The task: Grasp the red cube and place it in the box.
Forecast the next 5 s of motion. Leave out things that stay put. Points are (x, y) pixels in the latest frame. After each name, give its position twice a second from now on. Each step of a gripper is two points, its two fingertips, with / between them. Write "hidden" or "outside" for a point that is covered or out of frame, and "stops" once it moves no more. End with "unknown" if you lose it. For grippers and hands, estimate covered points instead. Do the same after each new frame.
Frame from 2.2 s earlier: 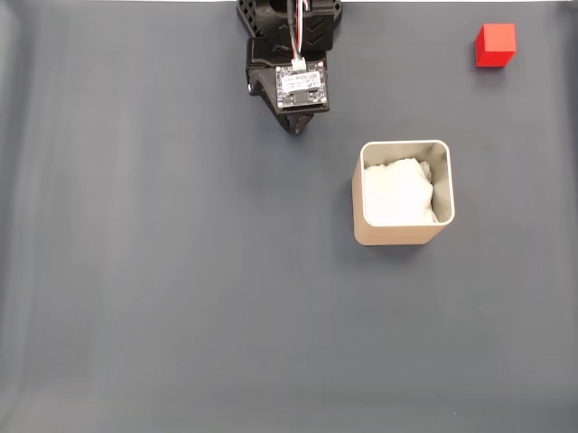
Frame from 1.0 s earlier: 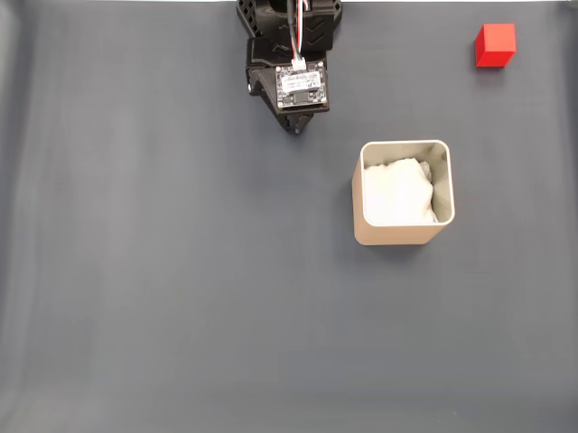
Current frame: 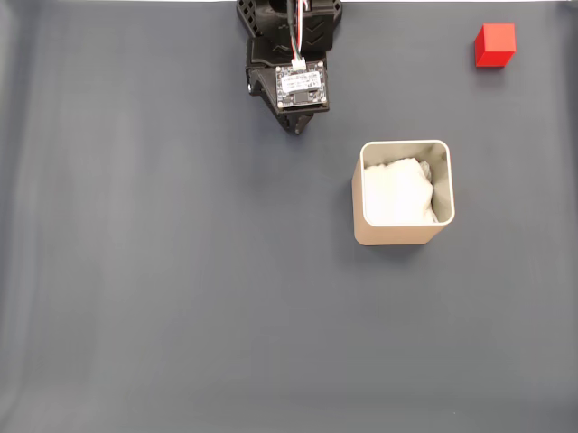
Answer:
black robot gripper: (294, 133)/(299, 133) (294, 133)/(299, 133) (290, 132)/(294, 133) (289, 139)/(294, 140) (287, 146)/(293, 148) (293, 157)/(300, 159) (343, 152)/(349, 153) (412, 110)/(417, 108) (459, 62)/(463, 57) (481, 28)/(484, 23) (476, 36)/(479, 11)

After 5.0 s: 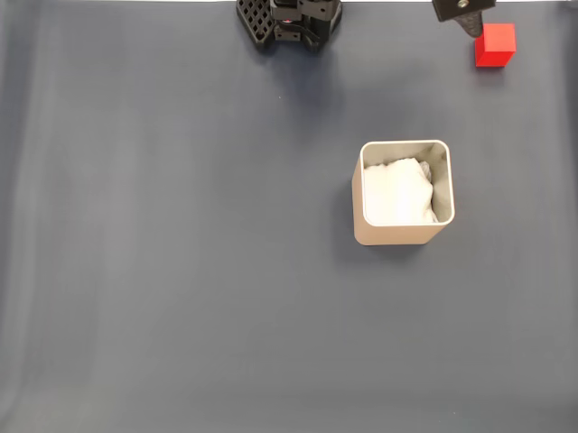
black robot gripper: (476, 36)/(479, 11) (491, 50)/(490, 5) (508, 63)/(501, 13) (506, 66)/(500, 15) (504, 68)/(499, 18) (495, 70)/(491, 21) (493, 71)/(490, 23) (493, 71)/(490, 24) (493, 72)/(491, 31) (494, 73)/(493, 40) (495, 70)/(496, 37)

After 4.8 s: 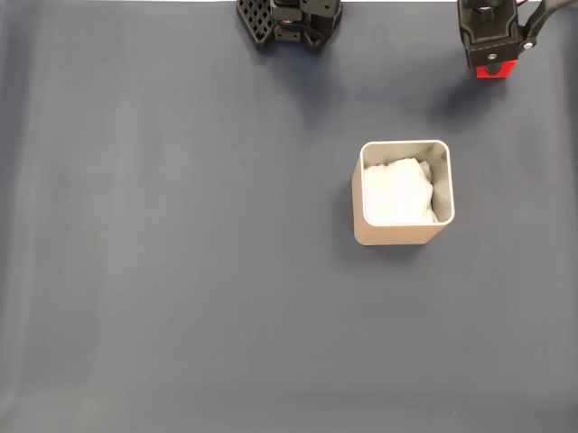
red cube: (497, 56) (504, 47) (515, 52) (511, 78) (482, 120) (449, 151) (426, 168) (417, 172) (409, 174) (404, 184) (399, 203)
black robot gripper: (493, 74)/(492, 41) (498, 65)/(501, 31) (506, 69)/(515, 35) (498, 95)/(517, 61) (464, 135)/(494, 102) (428, 165)/(464, 133) (404, 179)/(444, 151) (394, 183)/(435, 156) (386, 185)/(427, 159) (384, 182)/(431, 154) (384, 181)/(440, 147)

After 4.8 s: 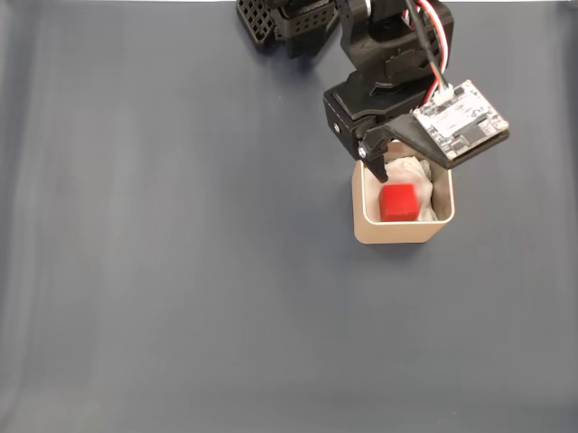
black robot gripper: (384, 181)/(440, 147) (384, 180)/(440, 147) (356, 188)/(395, 166) (329, 195)/(351, 186) (303, 196)/(311, 197) (282, 176)/(290, 177) (280, 163)/(287, 164) (282, 152)/(288, 154) (284, 140)/(289, 141) (284, 134)/(288, 135) (284, 133)/(289, 134)

